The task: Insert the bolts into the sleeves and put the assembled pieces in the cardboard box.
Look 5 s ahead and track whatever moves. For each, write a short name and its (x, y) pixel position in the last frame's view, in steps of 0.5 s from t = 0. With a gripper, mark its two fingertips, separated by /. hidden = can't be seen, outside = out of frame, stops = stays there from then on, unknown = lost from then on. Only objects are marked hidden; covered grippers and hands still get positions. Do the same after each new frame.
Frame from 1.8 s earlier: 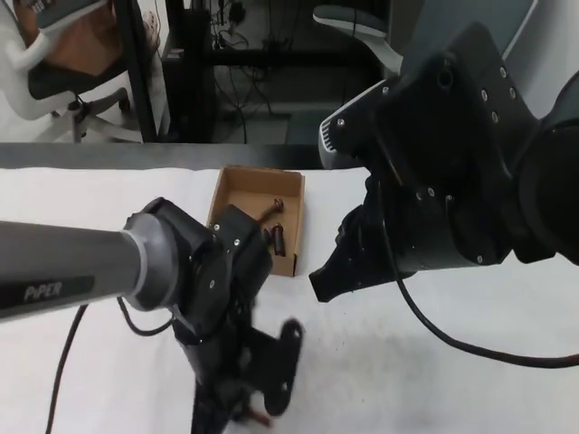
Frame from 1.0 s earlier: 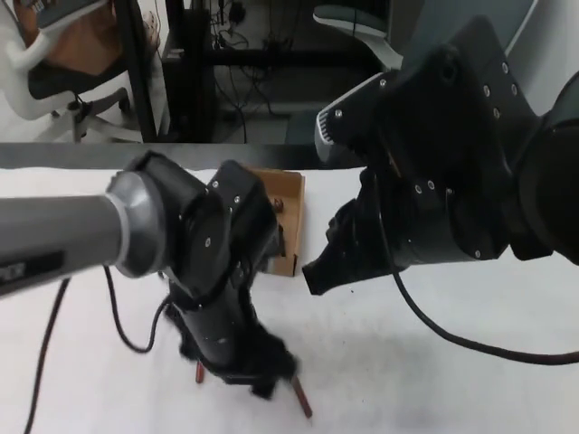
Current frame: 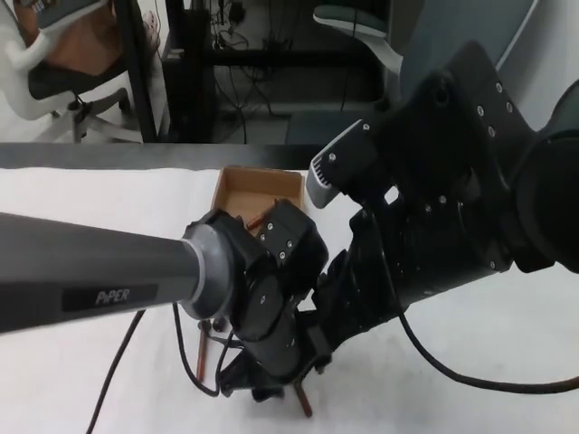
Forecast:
rusty bolt: (297, 386) (310, 382) (272, 285) (222, 165) (333, 197) (341, 214) (342, 222) (339, 185) (305, 181) (271, 177) (251, 200)
black sleeve: hidden hidden hidden (431, 309) (337, 312) (341, 284) (345, 271) (356, 236) hidden hidden hidden
left gripper: (264, 392)/(319, 366) (291, 376)/(313, 368) (258, 268)/(277, 273) (210, 137)/(233, 154) (324, 171)/(345, 184) (331, 185)/(353, 198) (331, 215)/(360, 239) (315, 271)/(376, 328) (255, 298)/(303, 343) (194, 324)/(230, 358) (182, 321)/(212, 347)
right gripper: (316, 294)/(322, 278) (331, 176)/(334, 158) (374, 227)/(378, 207) (425, 322)/(430, 298) (331, 325)/(339, 302) (333, 297)/(346, 274) (337, 282)/(352, 260) (338, 240)/(353, 219) (302, 212)/(315, 196) (265, 183)/(277, 173) (253, 148)/(268, 136)

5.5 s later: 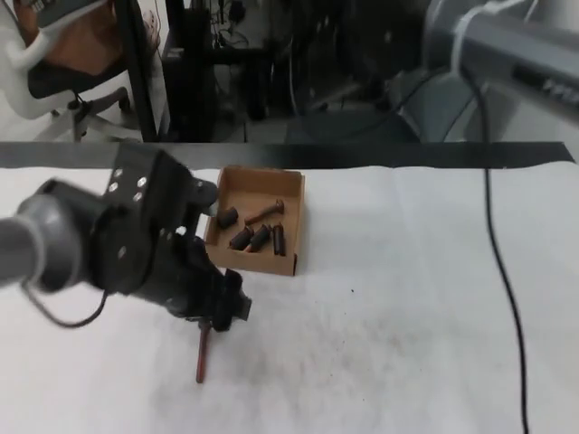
rusty bolt: (203, 349) (204, 350) (203, 355) (201, 362) (201, 363) (201, 363) (210, 339) (227, 293) (244, 225) (231, 253) (226, 272)
black sleeve: (222, 316) hidden (222, 319) hidden hidden (117, 263) (119, 272) (123, 288) (160, 333) (215, 341) hidden
left gripper: (201, 301)/(229, 320) (199, 320)/(231, 333) (208, 325)/(228, 329) (192, 260)/(208, 265) (161, 246)/(176, 253) (127, 259)/(142, 269) (113, 274)/(129, 285) (117, 290)/(133, 301) (154, 333)/(170, 345) (208, 341)/(223, 354) (220, 326)/(235, 339)
right gripper: (256, 112)/(279, 92) (245, 61)/(265, 42) (238, 54)/(257, 34) (268, 128)/(282, 103) (249, 216)/(266, 193) (209, 300)/(231, 283) (200, 318)/(221, 306) (218, 278)/(232, 268) (235, 206)/(247, 193) (222, 231)/(237, 217) (216, 249)/(233, 236)

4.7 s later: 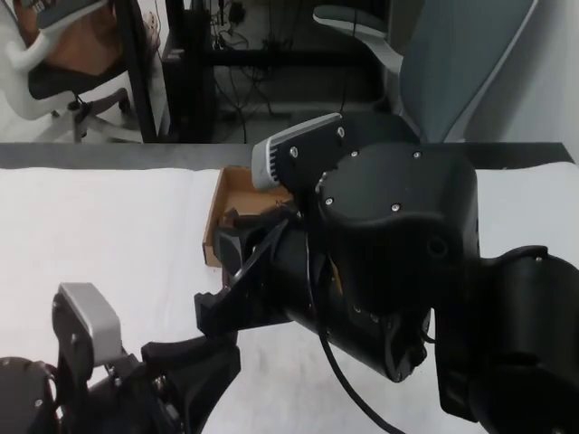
rusty bolt: (228, 260) (225, 282) (227, 278) (239, 223) (250, 184) (255, 201) (260, 214) stops
black sleeve: (229, 338) hidden hidden (238, 239) (251, 189) (259, 202) (265, 212) stops
left gripper: (222, 339)/(237, 352) (218, 315)/(233, 327) (219, 289)/(234, 301) (230, 235)/(245, 244) (229, 160)/(243, 169) (200, 114)/(216, 125) (141, 102)/(157, 115) (3, 213)/(13, 225) (26, 287)/(39, 293) (66, 343)/(77, 349) (69, 350)/(81, 356)
right gripper: (218, 238)/(234, 223) (214, 259)/(231, 246) (215, 243)/(248, 231) (267, 231)/(327, 209) (371, 284)/(427, 248) (453, 293)/(483, 266) (514, 286)/(523, 267) (507, 229)/(517, 214) outside (559, 365)/(567, 350) (538, 399)/(546, 384)

